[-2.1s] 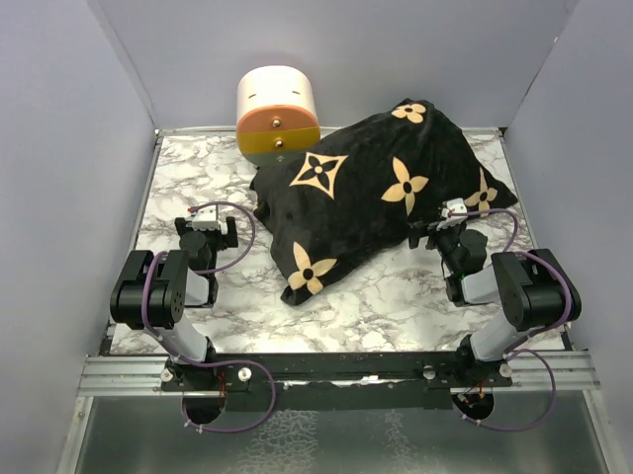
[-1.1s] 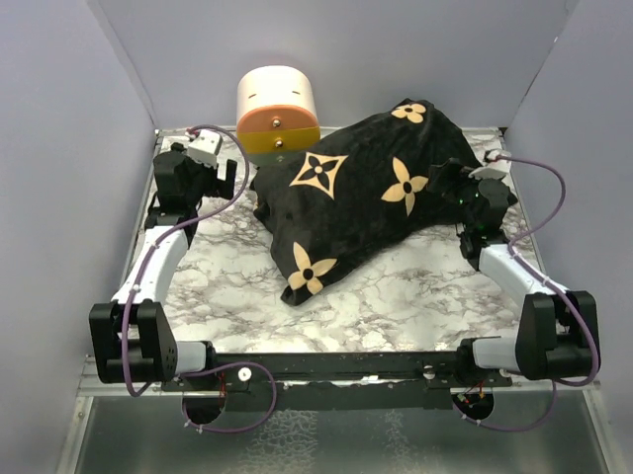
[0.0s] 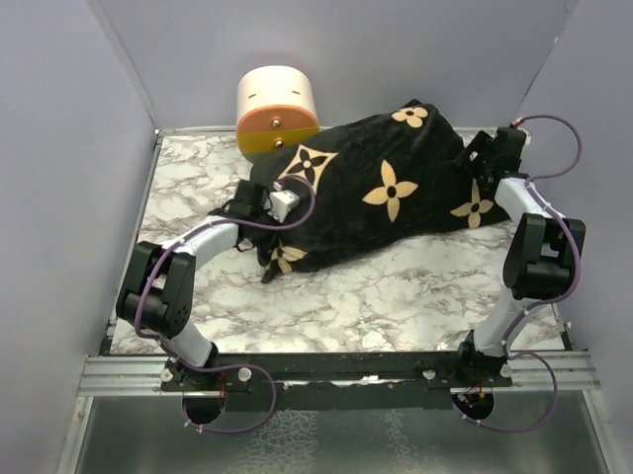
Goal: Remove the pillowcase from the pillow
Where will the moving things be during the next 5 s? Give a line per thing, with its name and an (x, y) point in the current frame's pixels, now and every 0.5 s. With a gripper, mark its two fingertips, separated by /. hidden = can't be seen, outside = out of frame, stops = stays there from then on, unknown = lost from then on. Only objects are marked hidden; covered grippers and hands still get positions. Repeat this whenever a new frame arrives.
black floral pillowcase: (370, 188) (325, 205) (319, 207) (314, 207) (314, 204) (320, 204) (333, 226) (336, 243) (333, 225) (335, 212) (333, 214)
robot's left gripper: (276, 246)/(277, 246) (217, 243)/(217, 243) (195, 239)/(223, 254) (203, 259)/(228, 276) (219, 265)/(220, 265) (208, 229)/(208, 229) (185, 177)/(186, 178) (213, 196)/(220, 199) (179, 142)/(217, 157) (211, 206)/(242, 217) (228, 205)/(246, 207)
robot's right gripper: (458, 159)/(479, 174) (398, 201)/(420, 210) (418, 211)/(449, 222) (405, 249)/(435, 260) (397, 245)/(406, 248) (421, 228)/(421, 228) (482, 178)/(483, 178) (430, 167)/(432, 168) (411, 113)/(439, 123) (325, 171)/(359, 165) (263, 207)/(294, 191)

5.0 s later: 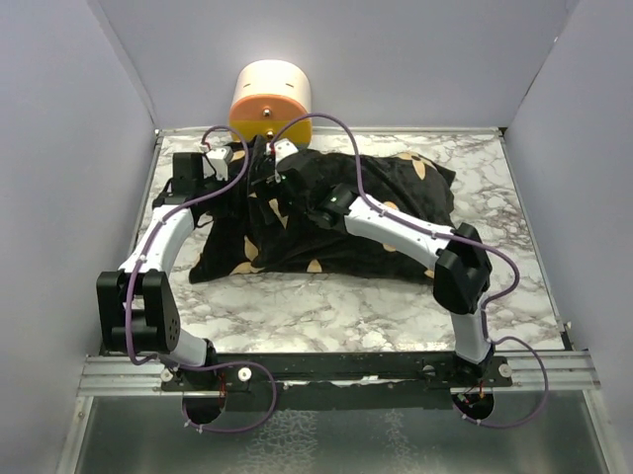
black floral pillowcase: (333, 214) (333, 214) (331, 215) (331, 215) (331, 216) (331, 216) (327, 214) (321, 214) (320, 222) (320, 240) (284, 186)
white pillow: hidden hidden hidden (334, 213) (334, 213) (334, 213) (329, 212) (326, 212) (324, 219) (320, 235) (294, 185)
robot's left gripper: (229, 206)/(245, 208) (220, 211)/(221, 211) (220, 218)/(220, 218) (212, 223)/(213, 223) (200, 207)/(224, 210) (238, 202)/(262, 207) (203, 209)/(213, 211) (199, 216)/(219, 218) (230, 219)/(233, 219) (247, 136)/(247, 136) (295, 48)/(296, 49)
robot's right gripper: (262, 208)/(293, 191) (235, 216)/(264, 197) (263, 213)/(269, 209) (294, 203)/(298, 201) (299, 211)/(303, 210) (294, 217)/(298, 216) (293, 213)/(298, 211) (289, 159)/(318, 147) (311, 197)/(331, 186) (314, 205)/(317, 204) (309, 159)/(310, 158)

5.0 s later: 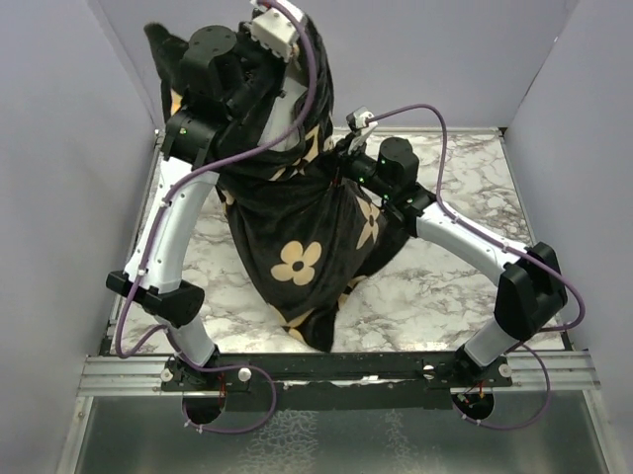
black floral pillowcase: (284, 186) (293, 103) (302, 164) (302, 164) (300, 163) (295, 161) (291, 158) (298, 156) (309, 152) (314, 155) (320, 173)
white pillow: (294, 185) hidden (312, 174) (313, 174) (310, 173) (305, 171) (301, 168) (307, 167) (314, 165) (316, 166) (320, 178)
robot's left gripper: (294, 49)/(295, 49) (388, 56)/(389, 57) (366, 123)/(367, 124) (350, 121)/(350, 122) (344, 122)/(345, 123) (344, 126)/(344, 127) (346, 123)/(347, 124) (299, 91)/(300, 92) (232, 47)/(264, 71) (238, 62)/(241, 64) (235, 55)/(240, 59)
robot's right gripper: (309, 159)/(310, 158) (311, 119)/(312, 118) (348, 183)/(370, 174) (386, 176)/(414, 159) (315, 178)/(339, 151) (324, 149)/(357, 126) (310, 125)/(317, 119) (331, 125)/(332, 124) (352, 130)/(353, 130) (356, 139)/(357, 139) (361, 168)/(362, 167)

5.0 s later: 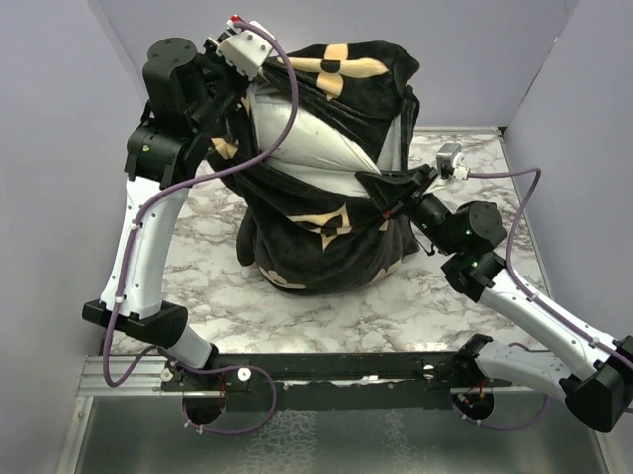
black floral pillowcase: (320, 173) (309, 181) (295, 198) (287, 203) (283, 222) (279, 233) (278, 237) (277, 235) (268, 232) (251, 217) (256, 209)
white pillow: (320, 178) (305, 193) (292, 207) (286, 210) (285, 223) (283, 231) (283, 235) (281, 232) (270, 225) (256, 212) (262, 206)
robot's left gripper: (234, 55)/(242, 61) (274, 69)/(298, 98) (303, 72)/(331, 111) (307, 75)/(325, 92) (294, 87)/(313, 106) (292, 155)/(294, 158) (297, 153)/(298, 155) (287, 141)/(289, 143) (285, 139)/(287, 141) (291, 138)/(292, 139) (256, 80)/(258, 81)
robot's right gripper: (360, 170)/(361, 169) (301, 184)/(302, 182) (259, 204)/(260, 202) (248, 240)/(248, 238) (284, 248)/(285, 246) (304, 263)/(321, 235) (322, 207)/(349, 188) (323, 215)/(351, 203) (286, 204)/(317, 196) (253, 178)/(281, 171) (290, 85)/(315, 74)

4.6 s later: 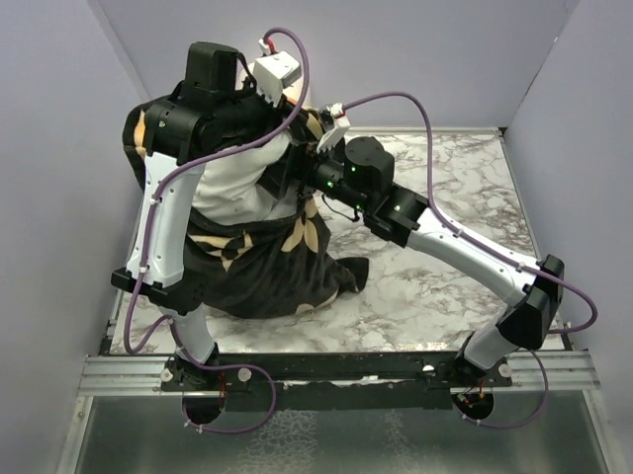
black floral pillowcase: (248, 214) (257, 209) (265, 203) (266, 202) (264, 201) (259, 197) (243, 201) (240, 213) (251, 226) (265, 229) (272, 218)
white pillow: (253, 209) (263, 206) (273, 203) (274, 202) (271, 201) (265, 199) (254, 203) (258, 214) (273, 221) (286, 197) (289, 184)
robot's left gripper: (289, 135)/(290, 136) (256, 87)/(258, 88) (285, 129)/(286, 130) (294, 131)/(295, 131) (293, 132)/(294, 133) (291, 129)/(292, 130) (276, 98)/(290, 107) (284, 99)/(289, 102) (264, 109)/(266, 110) (209, 83)/(245, 98) (142, 47)/(207, 70)
robot's right gripper: (252, 172)/(278, 166) (293, 83)/(319, 71) (317, 157)/(341, 146) (295, 159)/(324, 159) (278, 142)/(305, 150) (280, 141)/(281, 141) (241, 168)/(242, 167) (227, 206)/(227, 204) (286, 238)/(287, 236) (317, 152)/(318, 151) (296, 108)/(298, 107)

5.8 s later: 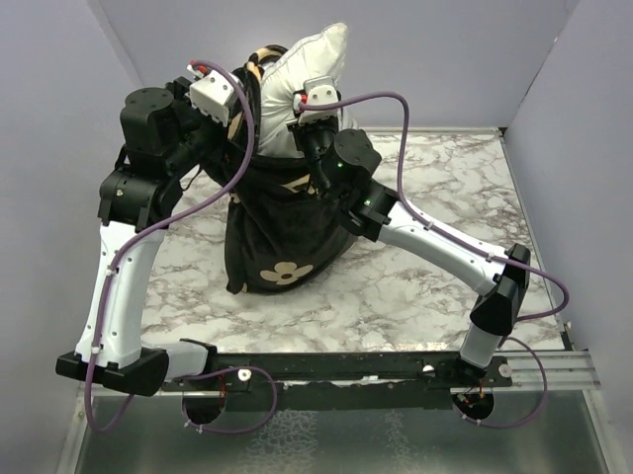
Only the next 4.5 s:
black floral pillowcase: (283, 200) (281, 201) (284, 204) (290, 205) (296, 211) (316, 226) (346, 206) (355, 210) (348, 215) (342, 223)
white pillow: (294, 164) (293, 170) (295, 174) (301, 173) (318, 179) (325, 174) (351, 154) (351, 156) (342, 165) (337, 174)
robot's left gripper: (222, 113)/(261, 138) (218, 98)/(258, 118) (188, 86)/(229, 104) (159, 73)/(196, 82) (191, 124)/(218, 132) (194, 165)/(231, 188) (191, 101)/(234, 131) (257, 77)/(292, 100) (262, 63)/(295, 106) (265, 73)/(293, 118)
robot's right gripper: (298, 99)/(300, 98) (289, 120)/(291, 119) (301, 126)/(303, 125) (338, 131)/(340, 130) (399, 135)/(401, 135) (394, 93)/(396, 93) (408, 61)/(410, 61) (358, 75)/(360, 75) (335, 94)/(337, 94) (322, 120)/(323, 119)

